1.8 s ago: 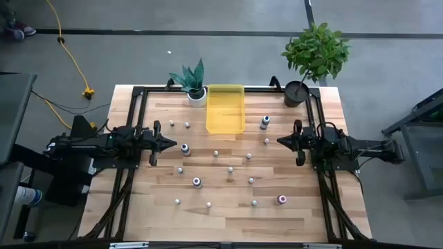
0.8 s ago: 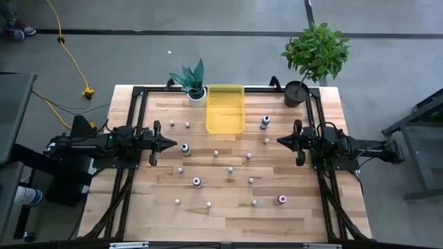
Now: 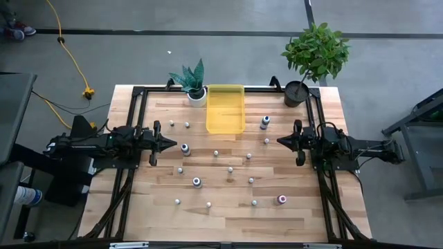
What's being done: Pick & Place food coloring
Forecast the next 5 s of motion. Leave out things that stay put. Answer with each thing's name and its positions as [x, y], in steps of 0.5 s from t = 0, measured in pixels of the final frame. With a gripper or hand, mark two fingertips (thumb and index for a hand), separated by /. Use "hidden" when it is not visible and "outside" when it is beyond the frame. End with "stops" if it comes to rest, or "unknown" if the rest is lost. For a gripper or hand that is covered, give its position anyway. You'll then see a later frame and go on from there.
robot's left gripper: [178, 145]/[178, 145] [178, 143]/[178, 143] [177, 143]/[177, 143] [170, 138]/[170, 138] [176, 133]/[176, 142] [182, 136]/[182, 148] [183, 140]/[180, 151] [186, 140]/[184, 151] [186, 142]/[185, 152] [186, 144]/[185, 150] [187, 144]/[186, 148]

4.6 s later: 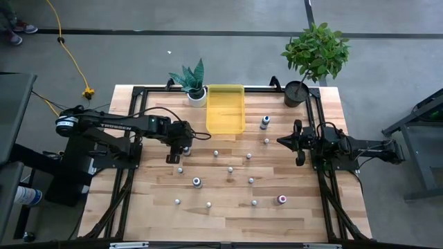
dark food coloring bottle with white cap: [186, 150] [189, 147] [201, 134] hidden hidden [241, 86] [240, 87] [239, 89] hidden hidden hidden
hand on the right: outside outside outside outside outside [246, 246]/[245, 243] [246, 242]/[245, 238] [246, 237]/[245, 232] [245, 236]/[245, 231] [245, 235]/[245, 230] [241, 239]/[240, 234]
robot's left gripper: [186, 145]/[185, 150] [189, 142]/[188, 147] [200, 127]/[201, 132] [224, 117]/[227, 120] [235, 100]/[239, 102] [235, 87]/[238, 89] [233, 86]/[236, 89] [233, 87]/[236, 90] [235, 88]/[238, 90] [234, 87]/[239, 92] [233, 81]/[239, 87]

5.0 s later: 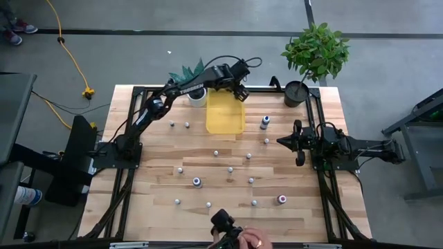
dark food coloring bottle with white cap: [197, 183] [197, 183] [197, 183] [197, 183] [197, 183] [197, 183] [197, 183] [197, 183] [198, 183] [201, 173] hidden
robot's left gripper: [233, 81]/[239, 87] [238, 78]/[242, 86] [216, 114]/[216, 124] [204, 147]/[203, 157] [195, 168]/[193, 178] [194, 172]/[191, 181] [198, 176]/[194, 185] [200, 177]/[196, 186] [199, 178]/[197, 185] [200, 171]/[199, 175] [212, 136]/[214, 140]

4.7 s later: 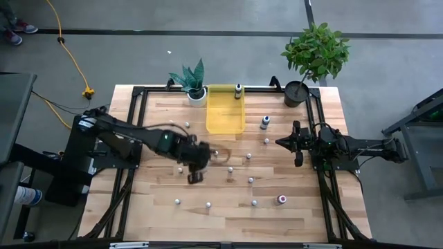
dark food coloring bottle with white cap: [203, 167] hidden hidden hidden hidden hidden hidden hidden hidden [229, 92] hidden
hand on the right: outside outside outside [234, 248]/[237, 245] [226, 232]/[225, 226] [226, 224]/[223, 219] [226, 224]/[223, 218] [226, 223]/[224, 218] [235, 234]/[236, 229] [245, 244]/[248, 240] outside
robot's left gripper: [204, 158]/[205, 162] [218, 124]/[221, 127] [226, 105]/[228, 109] [229, 96]/[229, 100] [232, 86]/[233, 89] [231, 87]/[231, 91] [231, 86]/[232, 91] [230, 85]/[231, 90] [230, 76]/[232, 82] [249, 77]/[250, 83] [266, 111]/[265, 119]

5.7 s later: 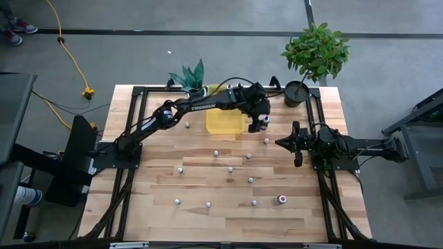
blue food coloring bottle: [265, 122] [265, 122] [265, 122] [265, 122] [265, 120] [264, 109] [253, 110] [243, 106] [236, 101] stops
hand on the right: outside outside outside outside outside outside outside outside [230, 245]/[230, 240] [222, 242]/[223, 235] [218, 239]/[219, 232]
robot's left gripper: [268, 115]/[267, 125] [266, 113]/[266, 123] [266, 112]/[266, 122] [266, 113]/[266, 123] [266, 116]/[266, 119] [265, 105]/[266, 108] [253, 106]/[253, 109] [242, 105]/[242, 108] [232, 100]/[233, 103] [236, 99]/[237, 102] [238, 92]/[239, 95]

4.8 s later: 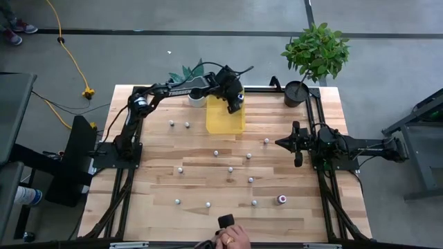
hand on the left: [213, 242]/[218, 234] outside outside [208, 237]/[215, 224] [213, 242]/[219, 232] outside outside outside outside outside outside
robot's left gripper: [240, 95]/[241, 98] [239, 92]/[240, 95] [240, 91]/[242, 96] [238, 86]/[241, 93] [242, 75]/[245, 83] [251, 98]/[250, 109] [252, 160]/[247, 171] [264, 176]/[261, 186] [281, 186]/[278, 197] [288, 192]/[285, 202] [286, 192]/[283, 202]

